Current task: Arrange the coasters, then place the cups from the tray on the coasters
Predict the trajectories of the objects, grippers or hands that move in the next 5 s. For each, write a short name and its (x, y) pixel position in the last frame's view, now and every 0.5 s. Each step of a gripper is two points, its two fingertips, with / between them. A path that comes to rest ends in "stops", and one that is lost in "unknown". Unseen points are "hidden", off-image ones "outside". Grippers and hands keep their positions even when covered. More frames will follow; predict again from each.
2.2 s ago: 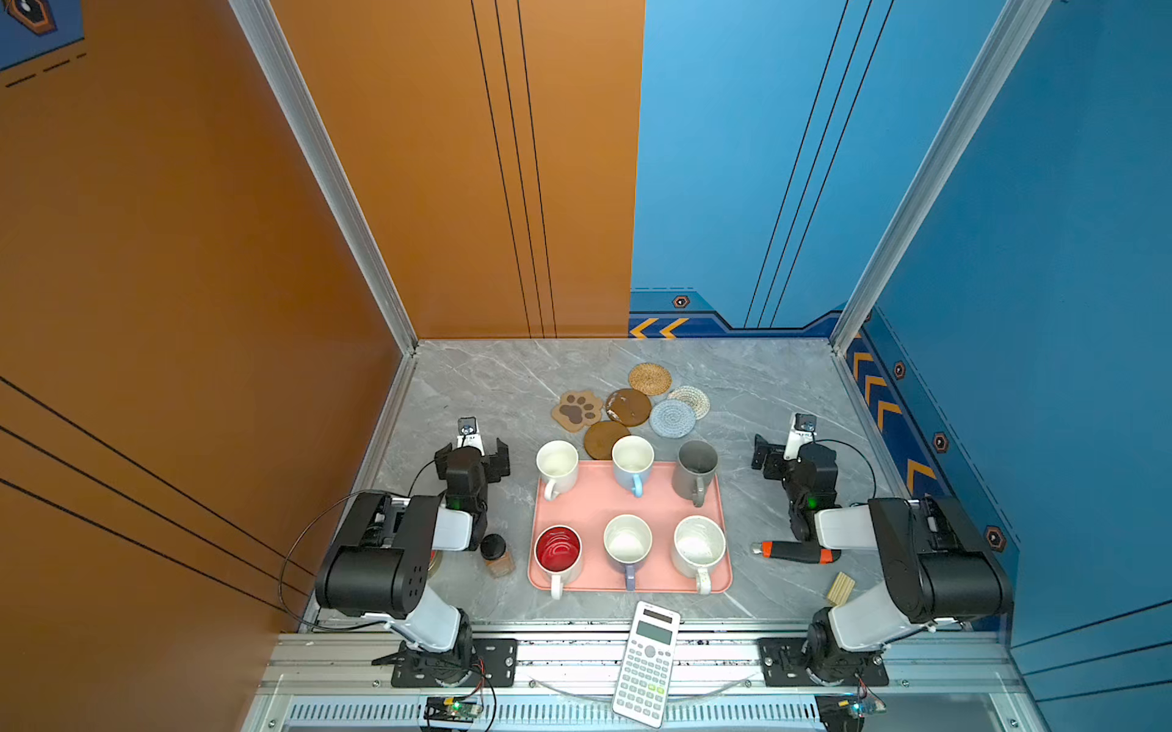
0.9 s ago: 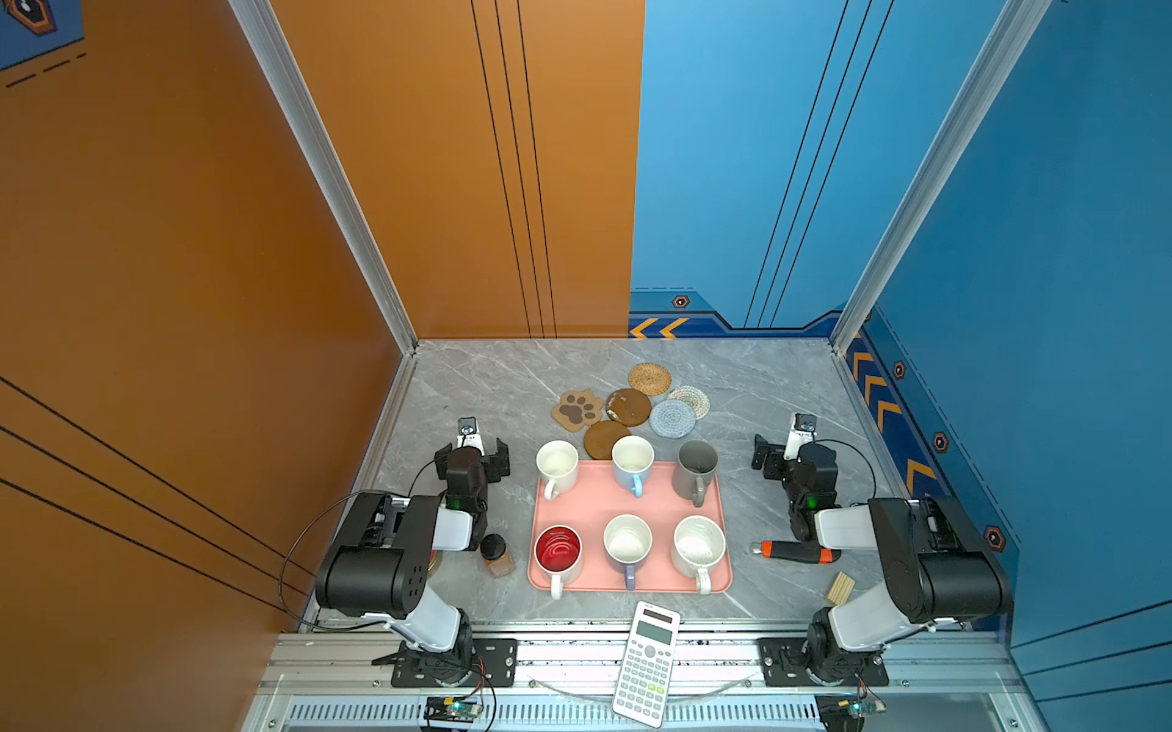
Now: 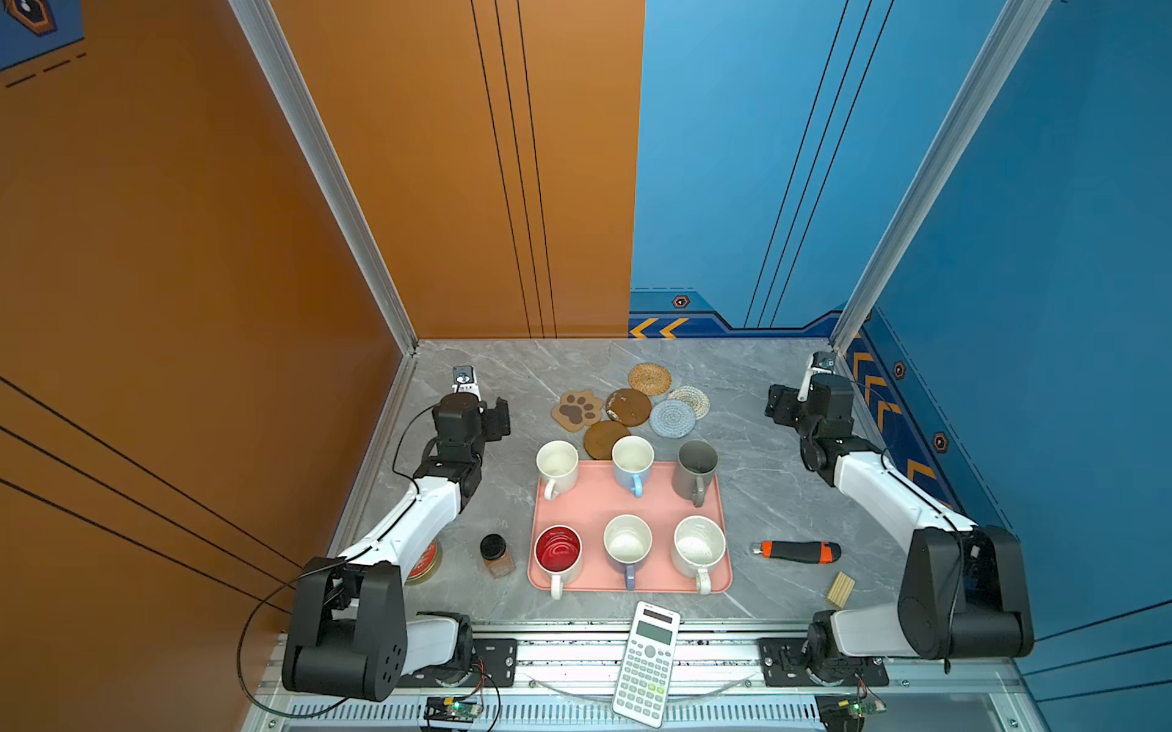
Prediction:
white woven coaster: (689, 403) (689, 403) (689, 403) (689, 403) (695, 404) (717, 409) (727, 414) stops
light blue coaster: (672, 419) (672, 419) (672, 419) (672, 419) (678, 419) (696, 420) (705, 421) stops
robot's left gripper: (456, 404)/(499, 401) (510, 411)/(543, 411) (507, 408)/(541, 409) (505, 412)/(540, 412) (507, 415)/(542, 415) (515, 416)/(549, 418) (529, 417)/(563, 421) stops
robot's right gripper: (773, 390)/(812, 397) (729, 387)/(732, 388) (705, 398)/(706, 399) (698, 397)/(699, 397) (707, 408)/(708, 408) (737, 417)/(738, 417) (738, 404)/(743, 407) (724, 422)/(735, 429) (716, 424)/(725, 431) stops

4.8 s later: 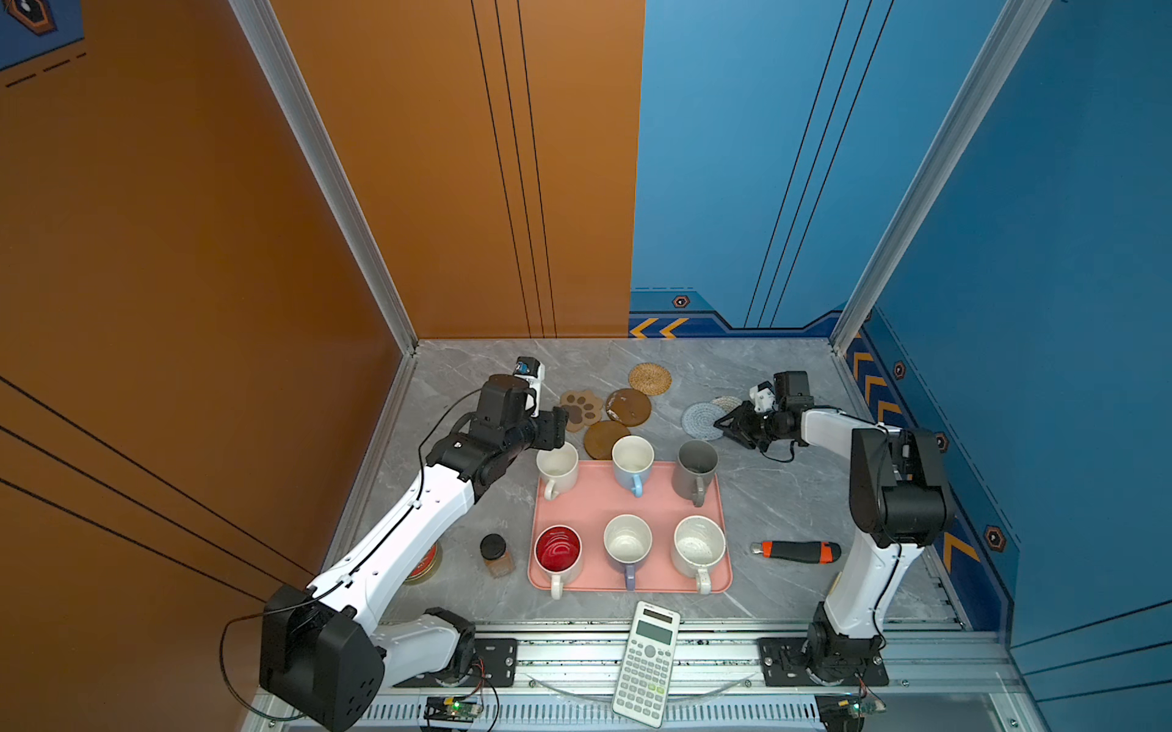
light blue coaster: (705, 421) (705, 421) (705, 421) (704, 421) (696, 418) (684, 413) stops
robot's left gripper: (534, 412)/(568, 416) (534, 412)/(568, 417) (534, 413)/(568, 417) (534, 413)/(569, 417) (533, 411)/(568, 416) (533, 410)/(568, 416) (532, 413)/(567, 418) (533, 412)/(568, 418) (542, 395)/(576, 401) (561, 377)/(592, 388) (573, 392)/(601, 406)
robot's right gripper: (716, 425)/(724, 433) (719, 432)/(727, 440) (718, 427)/(726, 436) (715, 426)/(721, 434) (711, 431)/(712, 434) (698, 421)/(698, 421) (690, 422)/(696, 430) (712, 393)/(720, 401) (725, 399)/(727, 400) (718, 409)/(724, 412) (727, 400)/(739, 406)

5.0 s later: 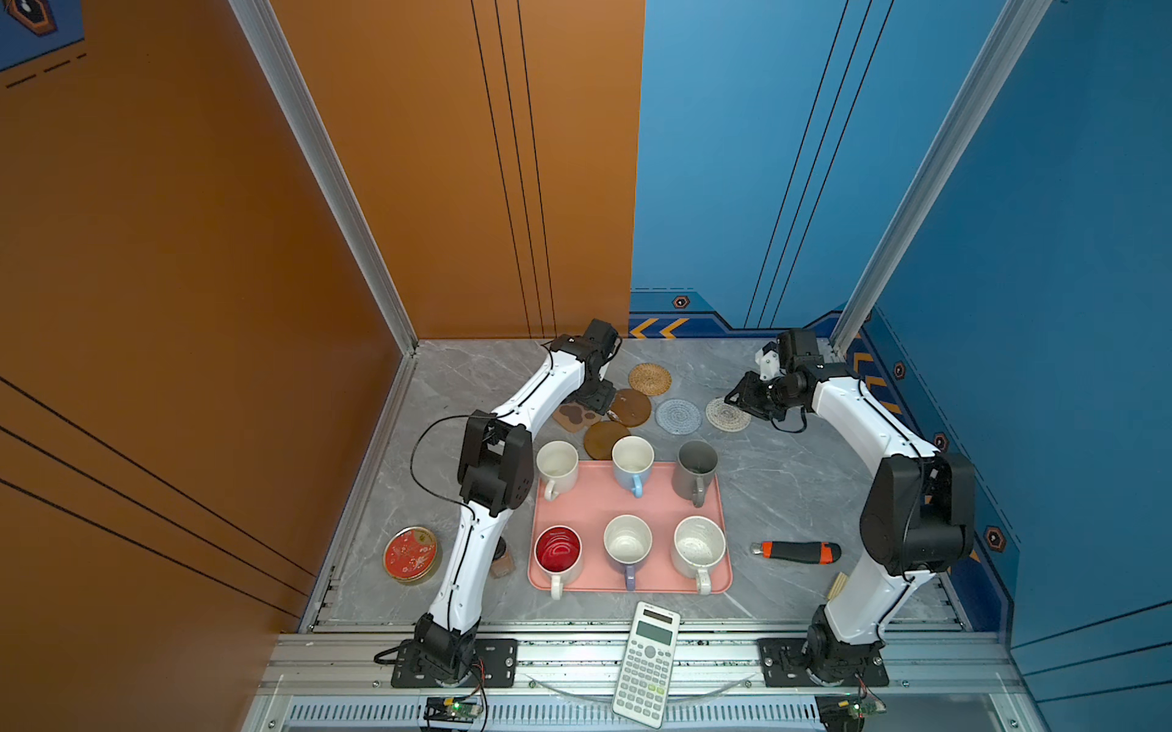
paw print coaster: (579, 408) (579, 408) (577, 408) (568, 407) (553, 404) (539, 401) (529, 399) stops
robot's left gripper: (573, 392)/(601, 406) (575, 395)/(602, 408) (577, 399)/(604, 412) (570, 402)/(593, 411) (554, 400)/(573, 407) (537, 398)/(554, 405) (528, 396)/(549, 404) (568, 383)/(598, 396) (596, 403)/(628, 419) (606, 420)/(639, 439) (604, 428)/(637, 447)
robot's right gripper: (727, 400)/(739, 406) (736, 405)/(750, 412) (744, 407)/(758, 415) (744, 410)/(758, 417) stops

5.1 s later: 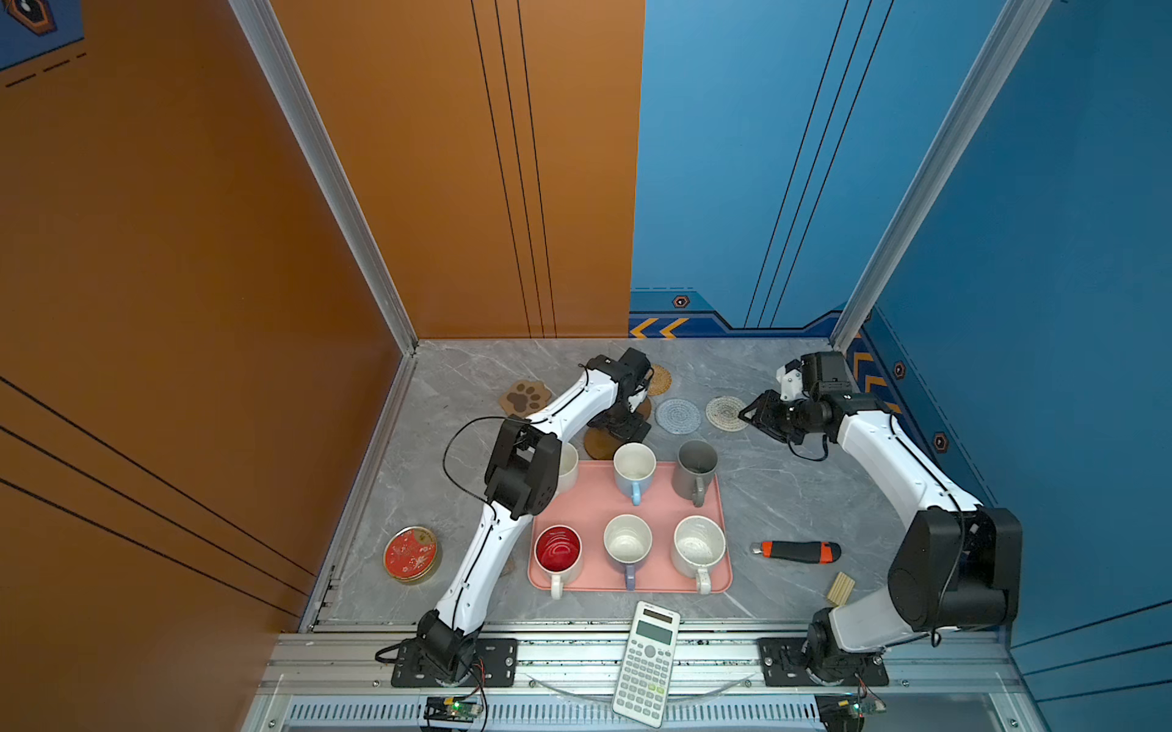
plain brown wooden coaster: (606, 439) (599, 439) (584, 432) (576, 427) (574, 426) (573, 426) (571, 425) (568, 424) (565, 421) (561, 411) (562, 408)
robot's left gripper: (604, 428)/(637, 447) (594, 424)/(625, 443) (577, 411)/(608, 428) (567, 400)/(599, 416) (567, 398)/(600, 415) (565, 417)/(599, 435) (563, 423)/(597, 442) (559, 421)/(592, 438) (563, 412)/(587, 424) (565, 398)/(587, 408) (569, 385)/(597, 395)

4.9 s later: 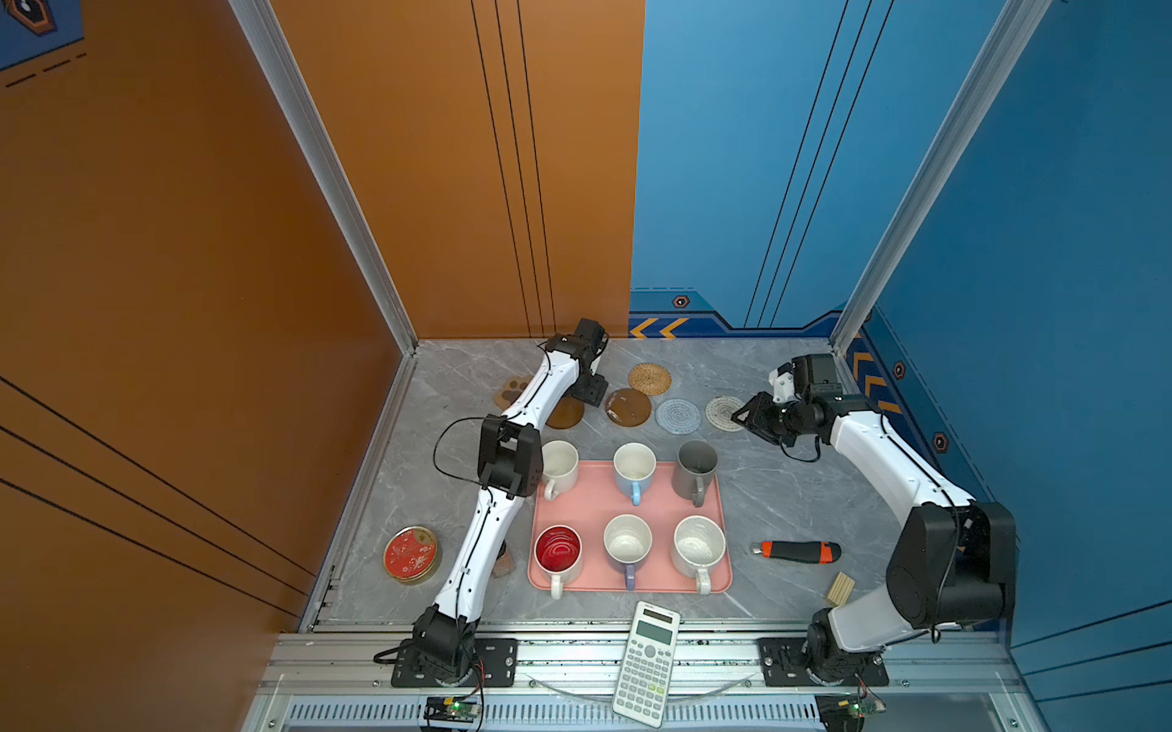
robot's left gripper: (568, 389)/(595, 400) (557, 354)/(570, 357) (555, 415)/(555, 416) (558, 436)/(558, 437) (560, 436)/(561, 436) (562, 425)/(562, 425) (564, 413)/(565, 413) (564, 376)/(564, 376) (560, 395)/(561, 395) (553, 403)/(556, 403) (536, 410)/(546, 410)
robot's right gripper: (734, 418)/(747, 426) (731, 418)/(745, 426) (729, 419)/(742, 427) (726, 423)/(739, 431) (725, 420)/(738, 428) (725, 420)/(738, 428) (722, 415)/(735, 423) (690, 392)/(692, 393) (662, 397)/(662, 397) (655, 406)/(655, 406) (646, 407)/(647, 407)

